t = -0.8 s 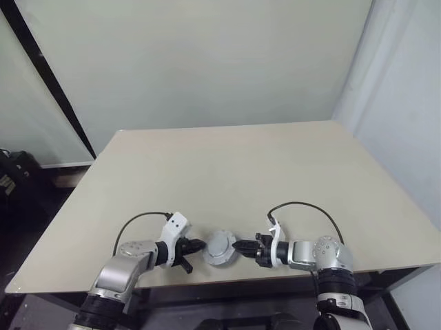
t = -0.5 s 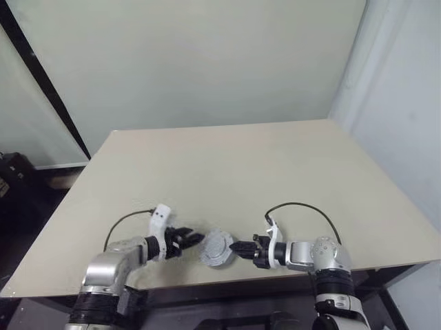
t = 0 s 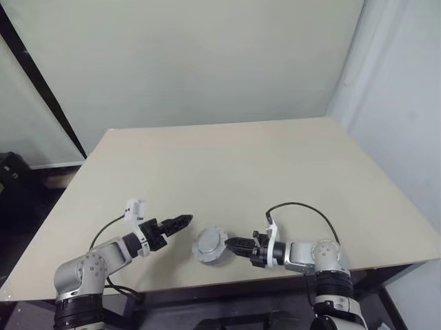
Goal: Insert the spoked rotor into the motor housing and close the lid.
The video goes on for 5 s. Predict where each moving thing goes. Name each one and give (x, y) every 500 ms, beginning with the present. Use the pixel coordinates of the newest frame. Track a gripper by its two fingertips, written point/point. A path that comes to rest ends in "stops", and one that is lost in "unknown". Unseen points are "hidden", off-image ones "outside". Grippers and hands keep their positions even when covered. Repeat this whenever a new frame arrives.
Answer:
grey round motor housing with lid: (211, 245) (206, 231) (206, 230) (206, 229) (176, 214) (155, 207) (149, 212) (144, 217) (140, 219) (140, 219) (136, 221)
left gripper: (193, 217)/(189, 221) (198, 220)/(194, 226) (202, 221)/(198, 228) (206, 223)/(203, 229) (181, 209)/(178, 217) (163, 203)/(159, 210) (156, 208)/(152, 214) (154, 212)/(145, 217) (145, 214)/(135, 219) (158, 206)/(134, 206) (218, 223)/(197, 210)
right gripper: (225, 242)/(227, 247) (221, 227)/(224, 233) (220, 220)/(223, 227) (218, 212)/(223, 220) (221, 217)/(230, 209) (216, 230)/(227, 212) (215, 234)/(225, 214) (214, 235)/(225, 215) (215, 236)/(226, 216) (228, 221)/(240, 205) (262, 210)/(277, 199)

